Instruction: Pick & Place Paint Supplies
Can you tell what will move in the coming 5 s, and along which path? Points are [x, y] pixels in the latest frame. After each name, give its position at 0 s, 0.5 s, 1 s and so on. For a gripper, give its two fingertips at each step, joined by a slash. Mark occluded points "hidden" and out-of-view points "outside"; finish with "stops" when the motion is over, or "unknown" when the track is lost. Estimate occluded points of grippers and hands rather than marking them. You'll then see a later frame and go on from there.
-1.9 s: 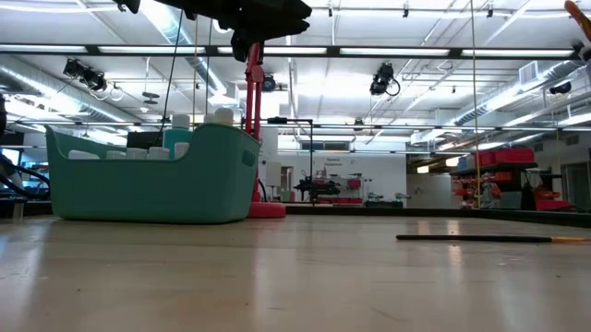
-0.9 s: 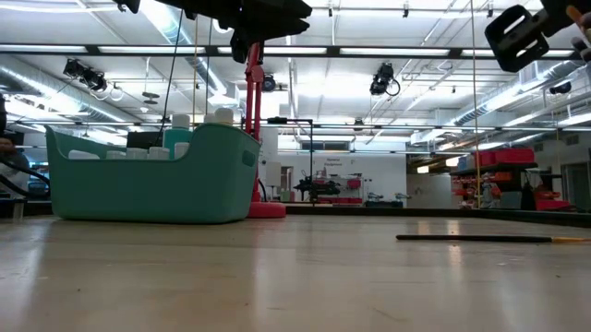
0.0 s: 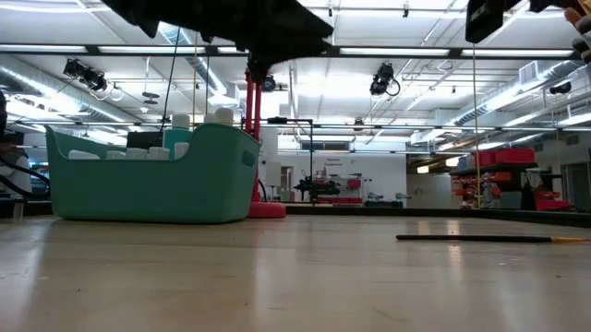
black-handled paintbrush: [494, 239] [494, 239] [494, 239] [494, 239] [494, 239] [494, 239] [491, 238] [489, 238] [440, 231] [436, 231] [434, 231]
robot's left gripper: [329, 47]/[333, 33] [348, 51]/[350, 36] [372, 8]/outside [506, 133]/[524, 124] [477, 224]/[494, 222] [457, 244]/[473, 245] [464, 274]/[465, 274] [461, 246]/[462, 246] [443, 218]/[443, 218] [434, 216]/[436, 216] [431, 203]/[432, 203]
robot's right gripper: outside [455, 1]/[441, 17] [441, 12]/[431, 25] [445, 7]/[433, 22] outside/[442, 14] outside/[442, 15] [438, 26]/[429, 39] [465, 147]/[458, 153] [481, 168]/[468, 175] [467, 198]/[456, 200] [452, 216]/[441, 216]

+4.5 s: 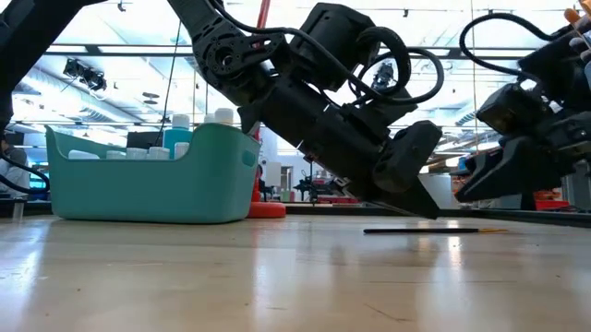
black-handled paintbrush: [436, 231] [434, 231] [433, 231] [437, 217] [444, 194] [452, 171] [497, 74] hidden hidden hidden hidden
robot's left gripper: [434, 216]/[436, 216] [431, 203]/[432, 203] [391, 115]/[392, 115] [387, 115]/[388, 114] [383, 97]/[384, 97] [378, 103]/[379, 102] [379, 99]/[380, 99] [376, 100]/[377, 99] [386, 85]/[388, 84] [390, 83]/[392, 82] [387, 33]/[388, 32]
robot's right gripper: [467, 198]/[456, 200] [452, 216]/[441, 216] [440, 250]/[431, 247] [430, 253]/[429, 253] [436, 223]/[435, 223] [443, 206]/[442, 206] [501, 90]/[499, 90] outside outside outside outside

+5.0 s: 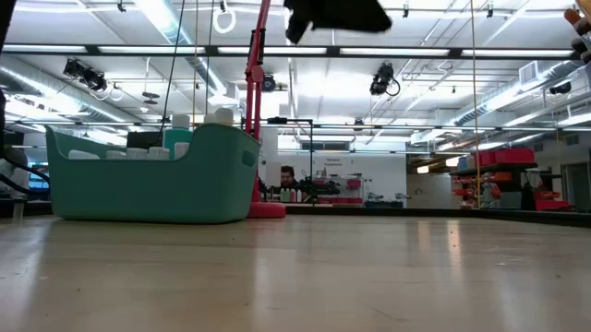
robot's left gripper: [387, 33]/[388, 32] outside outside outside [173, 16]/[173, 15] [152, 24]/[152, 23] [139, 18]/[139, 16] outside [138, 19]/[137, 18] [137, 37]/[136, 36] [147, 49]/[147, 48]
robot's right gripper: outside outside outside outside outside outside outside outside/[496, 4] outside [517, 14]/[498, 26] [508, 43]/[489, 53]

